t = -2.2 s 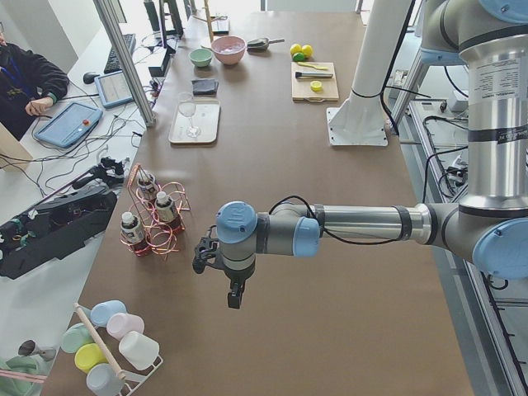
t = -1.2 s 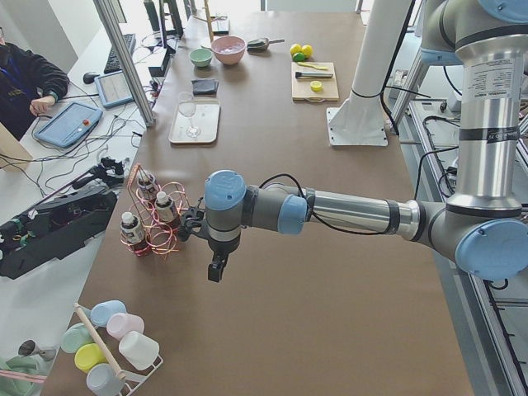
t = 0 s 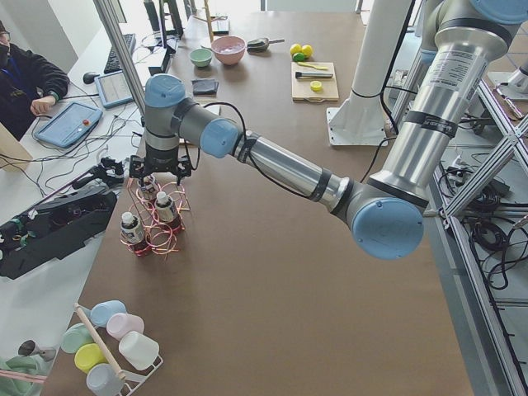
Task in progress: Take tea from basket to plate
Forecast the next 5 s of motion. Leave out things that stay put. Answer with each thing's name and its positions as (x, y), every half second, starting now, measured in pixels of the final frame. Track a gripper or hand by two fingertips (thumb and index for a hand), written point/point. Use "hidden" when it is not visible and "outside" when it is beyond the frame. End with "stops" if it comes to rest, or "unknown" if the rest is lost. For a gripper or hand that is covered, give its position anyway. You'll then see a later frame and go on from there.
copper wire basket: (156, 215) (156, 215) (156, 215) (156, 215) (156, 215) (156, 215) (155, 215) (156, 213) (159, 209) (168, 195) (185, 172)
tea bottle with white cap: (149, 191) (149, 191) (149, 191) (149, 191) (149, 191) (149, 191) (148, 191) (147, 189) (145, 186) (155, 171) (173, 149)
tea bottle with white cap: (135, 234) (135, 234) (135, 234) (135, 234) (135, 234) (135, 234) (135, 234) (137, 233) (140, 231) (149, 216) (166, 190)
tea bottle with white cap: (169, 213) (169, 213) (169, 213) (169, 213) (169, 213) (169, 213) (168, 213) (169, 210) (171, 206) (178, 191) (195, 170)
robot's left gripper: (144, 186)/(177, 185) (125, 165)/(157, 165) (117, 171)/(149, 171) (112, 176)/(143, 175) (109, 176)/(140, 176) (113, 176)/(139, 176) (123, 179)/(135, 179) (128, 183)/(135, 182) (127, 173)/(134, 173) (131, 160)/(139, 160) (148, 129)/(156, 130)

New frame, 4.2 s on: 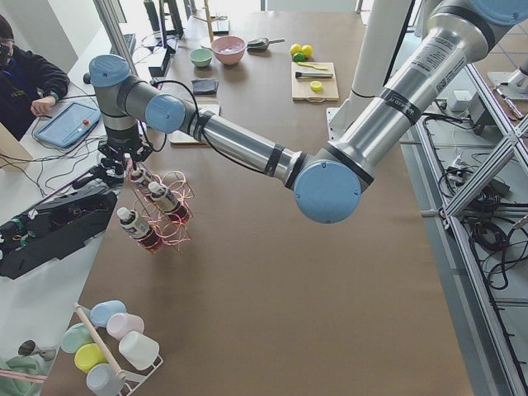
copper wire basket: (159, 207) (176, 184) (193, 161) (214, 141) (243, 128) (265, 116) (263, 113) (273, 111) stops
tea bottle with white cap: (145, 183) (163, 161) (181, 139) (203, 121) (230, 110) (251, 100) (251, 95) (262, 97) stops
tea bottle with white cap: (139, 229) (157, 204) (174, 178) (196, 157) (228, 144) (252, 133) (251, 126) (261, 125) stops
tea bottle with white cap: (169, 203) (186, 181) (203, 159) (224, 140) (252, 126) (273, 114) (272, 109) (281, 108) stops
robot's left gripper: (127, 169)/(135, 169) (138, 146)/(146, 146) (163, 117)/(171, 117) (201, 96)/(207, 96) (237, 85)/(243, 84) (252, 77)/(258, 76) (258, 72)/(264, 71) (262, 70)/(268, 69) (264, 70)/(269, 70) (262, 71)/(267, 71) (261, 73)/(266, 72)
robot's right gripper: outside outside outside outside outside outside outside (272, 4)/outside (262, 11)/(266, 6) (251, 27)/(258, 22) (251, 50)/(261, 44)

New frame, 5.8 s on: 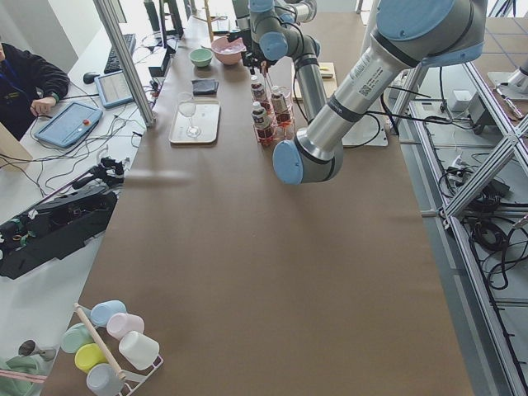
copper wire basket: (273, 111) (273, 112) (274, 112) (274, 112) (274, 112) (274, 112) (270, 111) (260, 107) (250, 104) (243, 110) (237, 119)
tea bottle with white cap: (260, 96) (260, 95) (261, 95) (261, 94) (261, 90) (261, 86) (252, 81) (232, 76) (213, 70) (207, 77) (204, 86)
tea bottle with white cap: (262, 124) (262, 124) (262, 124) (262, 124) (262, 124) (262, 124) (258, 123) (248, 121) (238, 118) (231, 127) (226, 138)
tea bottle with white cap: (280, 106) (281, 107) (281, 107) (281, 107) (281, 107) (281, 107) (277, 107) (267, 105) (258, 104) (251, 110) (244, 117)
robot's left gripper: (260, 73)/(265, 73) (260, 74)/(265, 73) (260, 75)/(266, 74) (261, 75)/(266, 75) (261, 75)/(266, 75) (261, 75)/(266, 75) (261, 76)/(266, 76) (259, 75)/(265, 75) (249, 68)/(254, 68) (238, 71)/(244, 70) (224, 73)/(230, 73)
robot's right gripper: (253, 75)/(263, 66) (252, 80)/(262, 71) (251, 82)/(260, 74) (253, 84)/(261, 77) (256, 84)/(260, 80) (254, 77)/(258, 73) (256, 54)/(261, 51) (238, 42)/(243, 39) (209, 50)/(213, 47) (195, 61)/(199, 59) (195, 74)/(199, 71)

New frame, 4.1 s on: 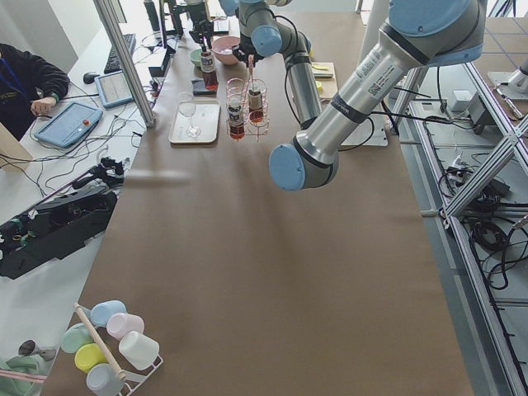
copper wire basket: (248, 103) (242, 112) (236, 121) (230, 131) (214, 152) (198, 172) (181, 183) (164, 194) (148, 205) (150, 206) (153, 206)
tea bottle with white cap: (209, 69) (206, 78) (204, 87) (201, 96) stops
tea bottle with white cap: (236, 118) (230, 129) (225, 140) (218, 152) (199, 173) (180, 194) (161, 204) (141, 213) (122, 222) (125, 223) (128, 224)
tea bottle with white cap: (256, 104) (249, 111) (243, 118) (235, 126) (221, 147) (206, 168) (189, 180) (172, 191) (157, 202) stops
human hand on the right: (31, 106)/(35, 115) (31, 106)/(35, 115) (31, 106)/(35, 115) (31, 106)/(35, 115) (31, 106)/(35, 115) (31, 106)/(35, 115) (31, 106)/(34, 115) (31, 106)/(34, 115) (30, 105)/(33, 114) (23, 97)/(25, 107) (17, 88)/(18, 99)
robot's left gripper: (247, 67)/(253, 67) (235, 72)/(241, 71) (221, 75)/(228, 74) (203, 89)/(210, 89) (185, 108)/(192, 108) (165, 130)/(173, 130) (143, 148)/(150, 150) (127, 159)/(134, 161) (122, 165)/(129, 167) stops
robot's right gripper: (204, 52)/(209, 49) (194, 65)/(198, 62) (196, 75)/(200, 72) (198, 78)/(201, 75) (199, 80)/(202, 77) (195, 80)/(204, 72) (199, 68)/(209, 60) (223, 48)/(226, 39) (244, 26)/(243, 16) (253, 5)/outside outside

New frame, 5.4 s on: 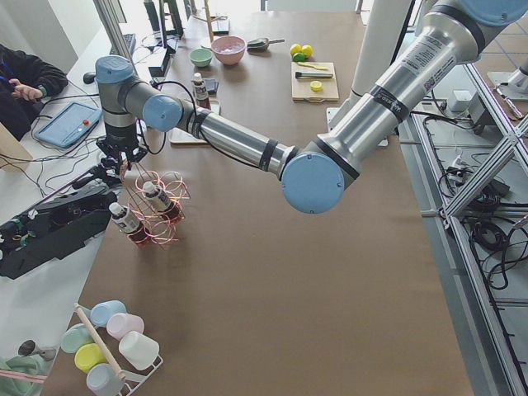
human hand on the right: (11, 81)/(12, 93) (6, 73)/(5, 83) (2, 67)/(1, 76) (2, 67)/(1, 76) (2, 67)/(1, 76) (2, 68)/(1, 77) (4, 66)/(1, 73) (11, 49)/(3, 53) (10, 48)/(3, 54) (8, 50)/(2, 59) (7, 51)/(1, 63)
robot's left gripper: (122, 168)/(130, 169) (125, 171)/(132, 172) (125, 170)/(132, 172) (120, 168)/(137, 171) (114, 166)/(143, 171) (111, 149)/(143, 156) (146, 149)/(177, 147) (167, 157)/(192, 143) (170, 185)/(191, 165) (188, 220)/(199, 194) (197, 256)/(203, 228)

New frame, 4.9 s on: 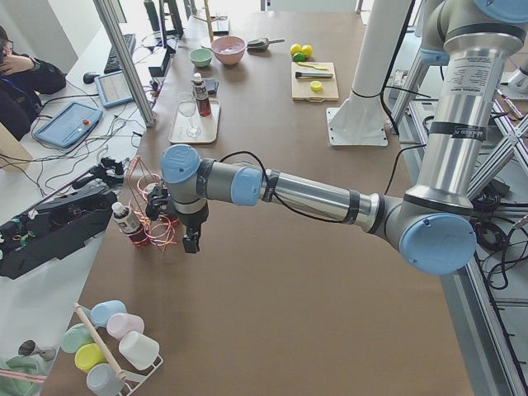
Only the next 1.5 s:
robot's left gripper: (196, 249)/(202, 222) (207, 278)/(210, 248) (215, 290)/(217, 259) (211, 286)/(214, 256)

